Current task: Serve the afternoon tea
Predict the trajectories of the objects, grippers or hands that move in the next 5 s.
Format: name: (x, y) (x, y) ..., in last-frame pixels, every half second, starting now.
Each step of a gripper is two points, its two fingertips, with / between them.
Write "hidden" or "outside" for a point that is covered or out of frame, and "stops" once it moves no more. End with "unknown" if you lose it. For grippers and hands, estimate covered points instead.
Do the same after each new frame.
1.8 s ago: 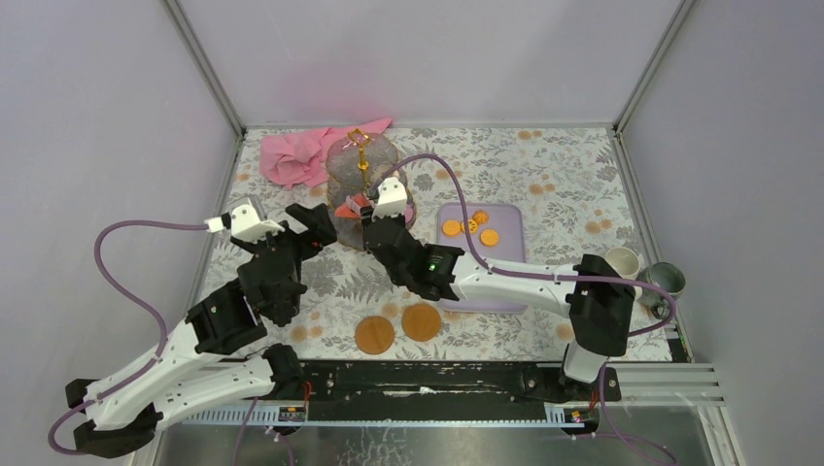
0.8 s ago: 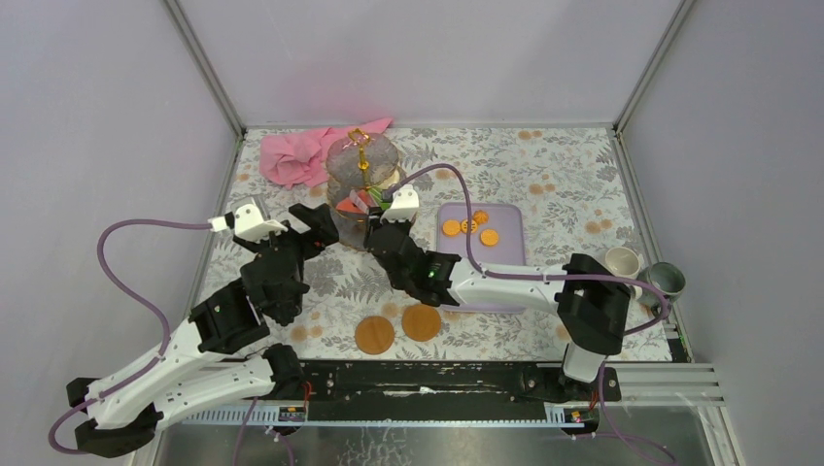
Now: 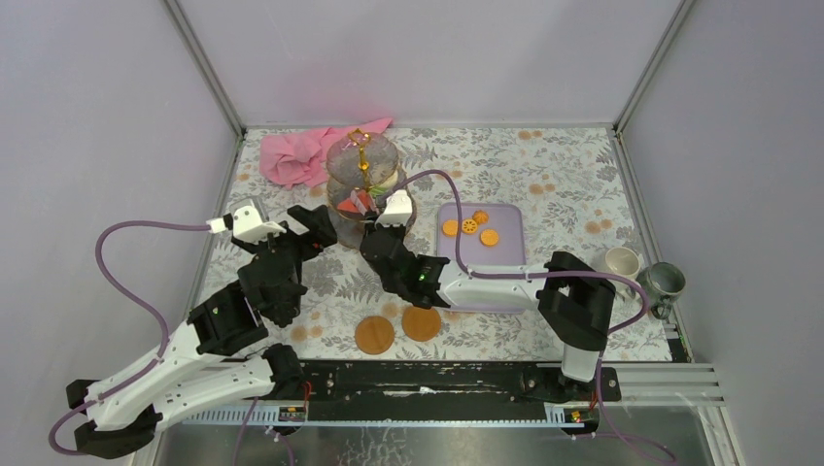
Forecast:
robot's left gripper: (289, 221)/(324, 206) (289, 221)/(325, 206) (289, 221)/(325, 206) (292, 221)/(328, 206) (295, 221)/(332, 207) (299, 219)/(336, 206) (309, 226)/(344, 211) (317, 232)/(350, 218) (315, 232)/(348, 217) stops
robot's right gripper: (368, 221)/(379, 220) (368, 221)/(379, 221) (366, 222)/(381, 221) (367, 223)/(380, 222) (373, 229)/(385, 227) (382, 238)/(394, 235) (430, 256)/(441, 254) (464, 275)/(475, 275) (469, 291)/(479, 291) (470, 297)/(485, 298) (470, 297)/(488, 299)

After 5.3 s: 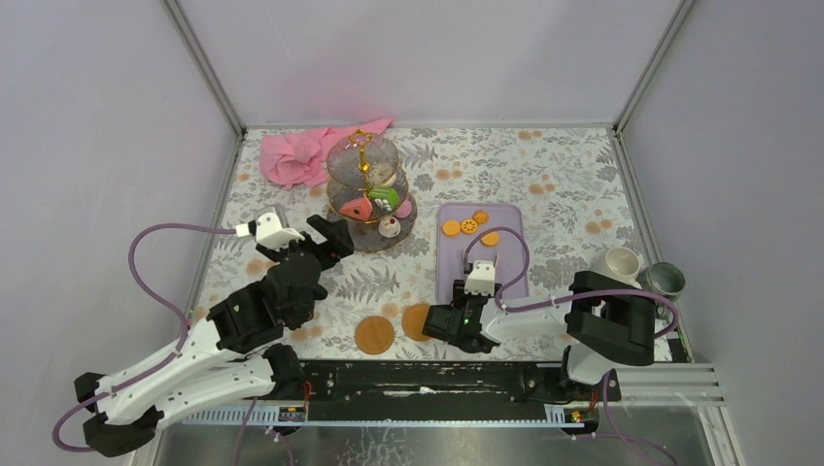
plain orange biscuit: (489, 237) (489, 237) (489, 237) (489, 237) (489, 237) hidden hidden hidden hidden hidden (447, 188)
robot's left gripper: (312, 234)/(345, 220) (311, 234)/(345, 220) (311, 235)/(344, 221) (310, 235)/(343, 220) (309, 230)/(343, 217) (312, 228)/(346, 215) (314, 228)/(347, 215) (315, 226)/(349, 214) (314, 227)/(348, 214) (304, 227)/(337, 211) (296, 224)/(329, 206)
robot's right gripper: (469, 296)/(491, 298) (470, 283)/(491, 286) (468, 286)/(486, 287) (474, 282)/(488, 283) (493, 267)/(506, 269) (489, 266)/(505, 267) (486, 268)/(502, 268) (485, 263)/(500, 263) (487, 262)/(500, 262) (486, 256)/(499, 256) (462, 231)/(475, 230)

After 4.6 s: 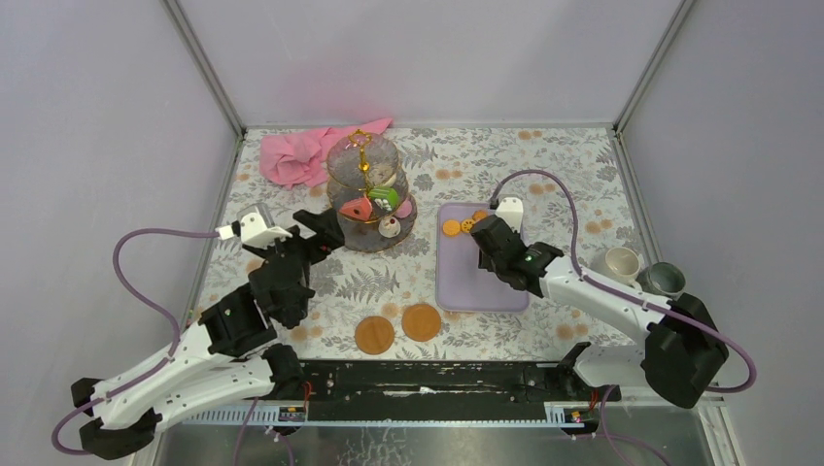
plain orange biscuit: hidden (447, 188) (419, 170) (394, 160) (376, 165) (375, 168) stops
robot's left gripper: (300, 225)/(333, 209) (295, 223)/(329, 206) (301, 223)/(336, 206) (301, 223)/(336, 206) (298, 223)/(334, 206) (298, 222)/(333, 206) (297, 222)/(333, 205) (298, 221)/(334, 204) (293, 203)/(322, 181) (300, 182)/(318, 159) (309, 175)/(323, 156)
robot's right gripper: (486, 253)/(499, 253) (454, 222)/(468, 221) (425, 199)/(439, 196) (400, 189)/(414, 185) (385, 197)/(399, 193) (383, 199)/(400, 193) (382, 197)/(397, 191) (387, 195)/(402, 189) (421, 200)/(437, 195) (443, 211)/(458, 206) (451, 223)/(466, 218)

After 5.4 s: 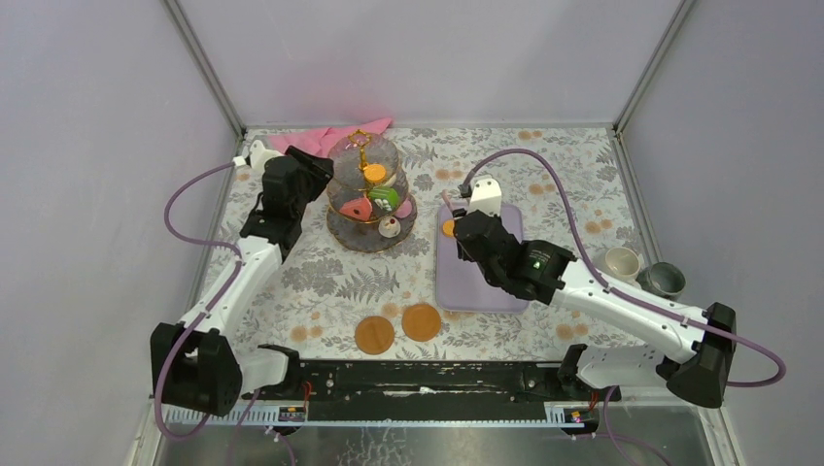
three-tier glass cake stand: (371, 192) (369, 192) (367, 193) (378, 199) (385, 204) stops
round white pastry: (389, 227) (389, 227) (388, 225) (400, 227) (409, 231) stops
plain orange biscuit: (375, 173) (371, 173) (371, 173) (384, 175) (394, 179) stops
red cake slice: (357, 209) (355, 209) (356, 211) (372, 217) (383, 222) stops
green cake slice: (384, 197) (382, 197) (382, 197) (394, 198) (402, 201) stops
robot's left gripper: (317, 170)/(327, 158) (323, 165)/(325, 163) (323, 170)/(323, 170) (341, 181)/(341, 181) (345, 195)/(346, 192) (331, 198)/(337, 178) (328, 195)/(342, 172) (326, 199)/(342, 177) (325, 201)/(340, 179) stops
robot's right gripper: (462, 231)/(477, 228) (469, 239)/(483, 237) (472, 244)/(485, 241) (475, 251)/(488, 249) (479, 262)/(492, 260) (480, 268)/(493, 266) (479, 271)/(495, 268) (479, 271)/(496, 268) (476, 263)/(492, 260) (476, 259)/(490, 257) (473, 254)/(487, 252)

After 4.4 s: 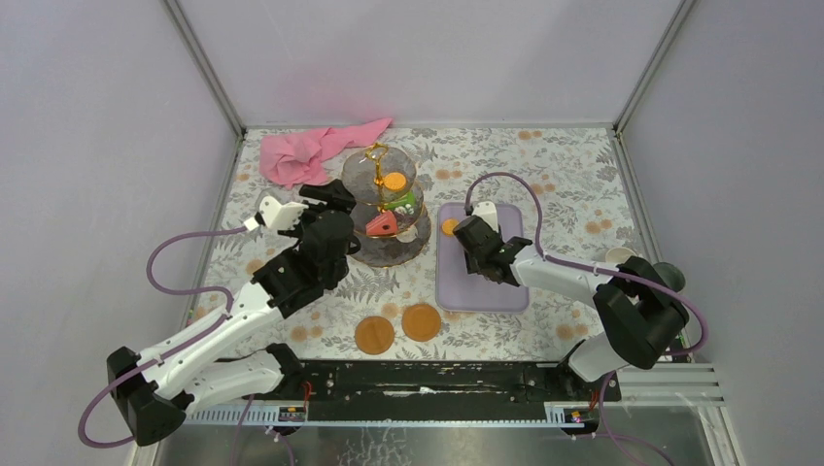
chocolate chip cookie: hidden hidden hidden hidden hidden (464, 184) (422, 173) (387, 171) (376, 173) (371, 175) (370, 177)
robot's left gripper: (322, 202)/(336, 180) (321, 202)/(336, 181) (319, 204)/(334, 183) (314, 207)/(328, 186) (313, 208)/(327, 187) (312, 211)/(327, 190) (307, 212)/(323, 188) (301, 211)/(318, 188) stops
robot's right gripper: (476, 260)/(490, 257) (473, 254)/(487, 252) (475, 254)/(486, 252) (477, 250)/(488, 248) (483, 244)/(495, 242) (472, 219)/(485, 217) (440, 211)/(453, 207) (399, 211)/(413, 206) (390, 214)/(403, 209) stops

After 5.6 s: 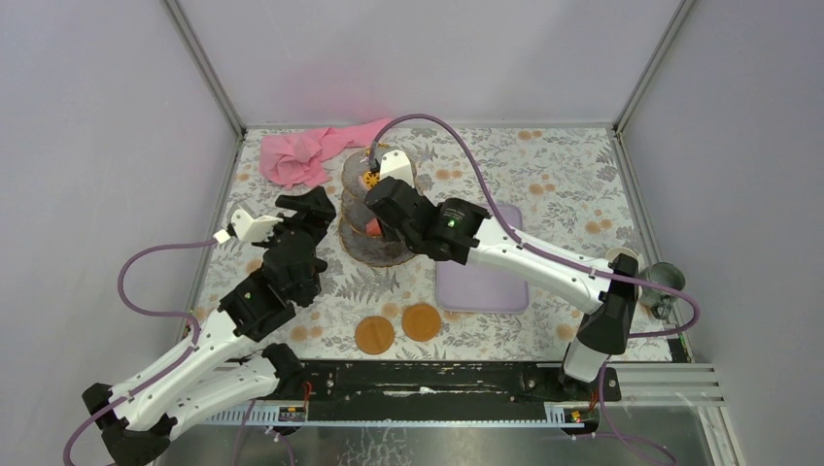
robot's left gripper: (302, 210)/(320, 187) (303, 210)/(320, 187) (304, 210)/(322, 188) (305, 210)/(323, 188) (304, 210)/(323, 187) (308, 205)/(329, 183) (309, 203)/(330, 181) (299, 196)/(320, 174) (291, 190)/(308, 166) (291, 197)/(305, 174) (293, 202)/(307, 179)
robot's right gripper: (386, 219)/(400, 213) (387, 219)/(402, 213) (387, 218)/(403, 212) (389, 213)/(405, 207) (404, 219)/(419, 214) (437, 222)/(452, 218) (462, 242)/(477, 238) (468, 257)/(482, 254) (463, 259)/(476, 255) (462, 263)/(475, 259) (462, 266)/(476, 262)

